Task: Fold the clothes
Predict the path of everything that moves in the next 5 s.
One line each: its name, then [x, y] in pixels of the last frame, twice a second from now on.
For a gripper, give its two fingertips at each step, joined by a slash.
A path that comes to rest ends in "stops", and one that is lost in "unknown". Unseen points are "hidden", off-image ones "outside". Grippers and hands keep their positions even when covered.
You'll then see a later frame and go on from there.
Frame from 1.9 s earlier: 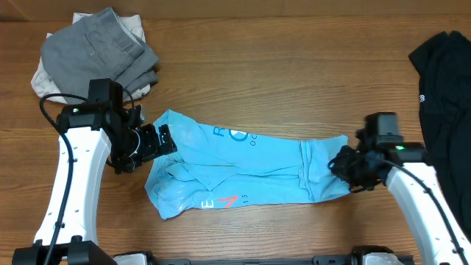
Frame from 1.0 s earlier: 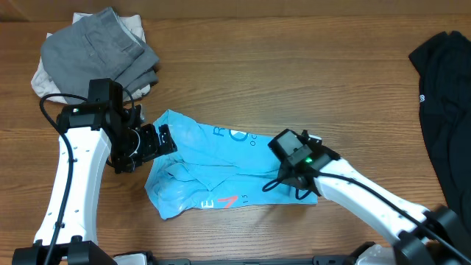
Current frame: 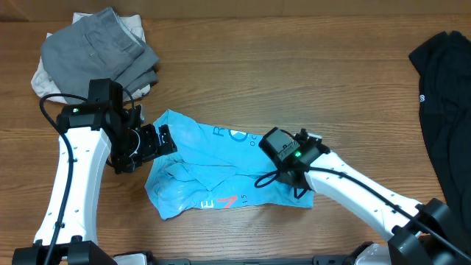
robot's right gripper: [302, 175]/[302, 175] [302, 161]/[303, 161] [286, 163]/[287, 163] [261, 169]/[286, 171] [286, 135]/[287, 136] [275, 147]/[275, 147] [254, 149]/[254, 149] [274, 129]/[274, 129] [278, 151]/[280, 152] [267, 155]/[268, 156] [267, 148]/[267, 148]

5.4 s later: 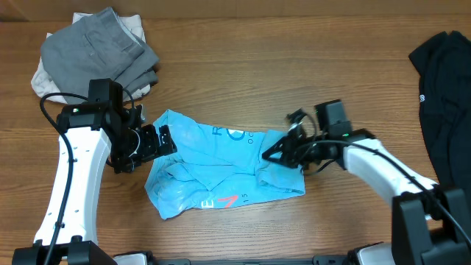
light blue T-shirt: [222, 166] [229, 165] [236, 164] [246, 165] [247, 165] [248, 165] [248, 165] [248, 165] [253, 166] [260, 167] [266, 168]
robot's right gripper: [262, 159]/[263, 159] [261, 181]/[261, 182] [279, 181]/[279, 181] [296, 179]/[297, 180] [313, 156]/[341, 175] [320, 157]/[343, 174] [314, 160]/[330, 172] [320, 171]/[321, 172] [346, 178]/[347, 179] [342, 185]/[344, 185] [345, 172]/[347, 172]

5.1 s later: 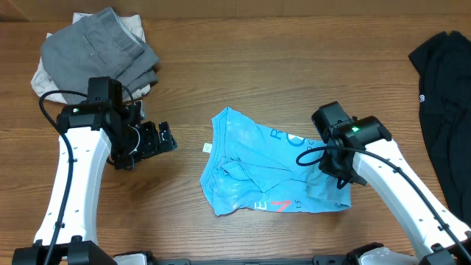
light blue T-shirt: [267, 169] [264, 169] [262, 168] [259, 168] [255, 167] stops
robot's right gripper: [345, 173]/[346, 173] [334, 180]/[335, 181] [332, 181]/[333, 181] [306, 171]/[308, 171] [263, 173]/[277, 174] [257, 143]/[294, 152] [284, 148]/[286, 149] [262, 160]/[265, 161] [265, 148]/[271, 150] [277, 125]/[283, 129] [267, 172]/[272, 175]

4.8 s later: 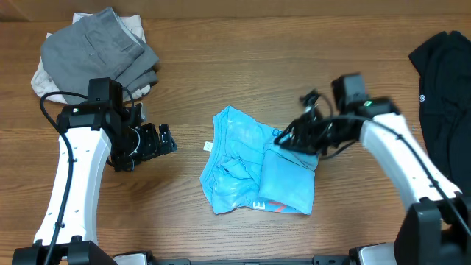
robot's left gripper: [142, 161]/[176, 148] [142, 162]/[176, 149] [142, 162]/[176, 149] [142, 163]/[176, 149] [142, 163]/[176, 149] [143, 163]/[176, 149] [144, 163]/[177, 150] [155, 154]/[186, 144] [177, 150]/[202, 142] [197, 156]/[222, 151] [220, 150]/[242, 148]
robot's right gripper: [275, 144]/[280, 147] [269, 195]/[273, 198] [268, 151]/[274, 156] [265, 147]/[272, 154] [274, 140]/[283, 148] [262, 173]/[275, 178] [264, 184]/[277, 191] [268, 141]/[290, 148] [271, 139]/[295, 148] stops

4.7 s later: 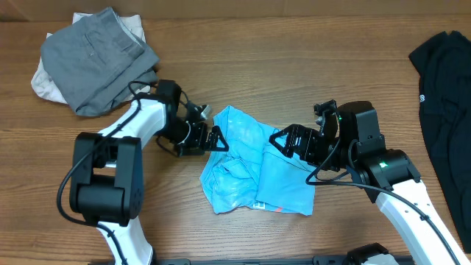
light blue T-shirt: [255, 166] [256, 166] [257, 166] [258, 166] [241, 166] [210, 167] [191, 170] [200, 171] [212, 174] stops
robot's left gripper: [206, 153]/[229, 149] [222, 151]/[242, 148] [226, 154]/[243, 153] [231, 161]/[240, 161] [225, 166]/[225, 166] [173, 171]/[173, 171] [155, 162]/[155, 162] [186, 165]/[186, 165] [213, 164]/[222, 164] [217, 169]/[229, 168] [200, 145]/[239, 142]
robot's right gripper: [271, 140]/[295, 149] [271, 140]/[295, 149] [271, 140]/[295, 149] [272, 140]/[296, 149] [272, 140]/[297, 149] [276, 141]/[302, 151] [280, 141]/[308, 152] stops

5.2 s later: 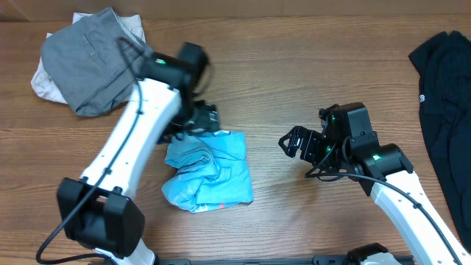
robot's left gripper: [170, 141]/[208, 132] [147, 167]/[176, 149] [156, 166]/[181, 150] [162, 162]/[184, 147] [173, 156]/[176, 154] [171, 142]/[171, 142] [208, 140]/[209, 140] [228, 131]/[229, 130] [242, 139]/[247, 137] [213, 144]/[233, 139] [130, 140]/[168, 126]

